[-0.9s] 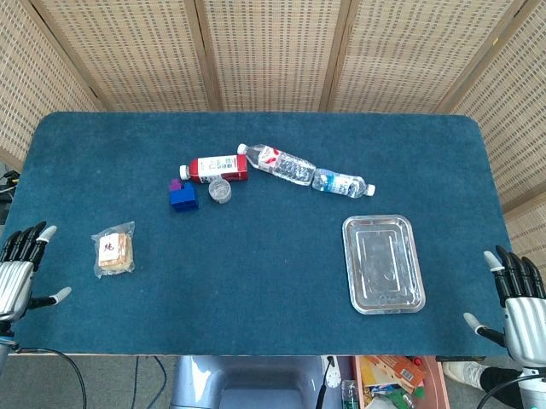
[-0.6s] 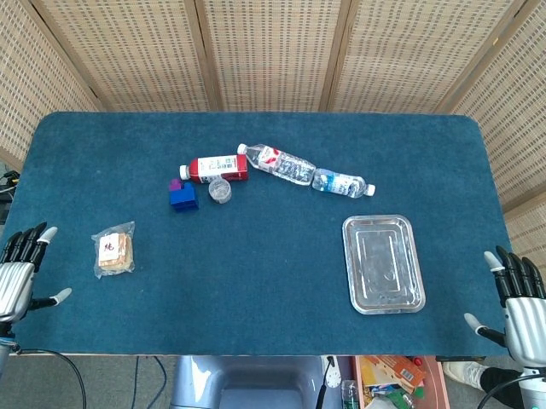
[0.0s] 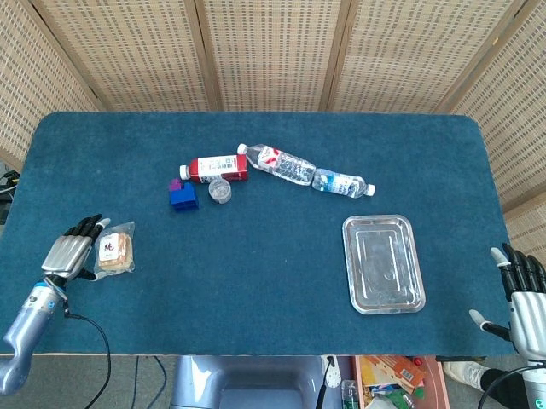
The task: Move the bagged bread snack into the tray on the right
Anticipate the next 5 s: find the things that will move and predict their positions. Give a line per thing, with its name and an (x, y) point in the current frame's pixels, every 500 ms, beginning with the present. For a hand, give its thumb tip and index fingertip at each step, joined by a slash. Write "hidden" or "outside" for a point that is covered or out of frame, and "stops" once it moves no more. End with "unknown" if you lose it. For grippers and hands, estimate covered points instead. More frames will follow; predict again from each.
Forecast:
bagged bread snack: (113, 250) (125, 245) (214, 263) (249, 271) (264, 273) (264, 273) (264, 273) (271, 277) (322, 254) (390, 241) (373, 259)
left robot hand: (101, 276)/(109, 220) (118, 267)/(125, 224) (203, 280)/(224, 239) (226, 277)/(256, 231) (178, 257)/(195, 201) (98, 268)/(89, 206) (67, 273)/(48, 209) (68, 274)/(50, 211) (72, 276)/(56, 213) (78, 277)/(67, 215) (83, 279)/(73, 216)
right robot hand: (471, 311)/(492, 249) (473, 311)/(496, 248) (477, 308)/(501, 245) (474, 306)/(494, 244) (426, 298)/(427, 243) (320, 291)/(318, 274) (262, 288)/(253, 284) (256, 288)/(244, 281) (301, 268)/(290, 259) (363, 256)/(351, 247) (356, 261)/(337, 247)

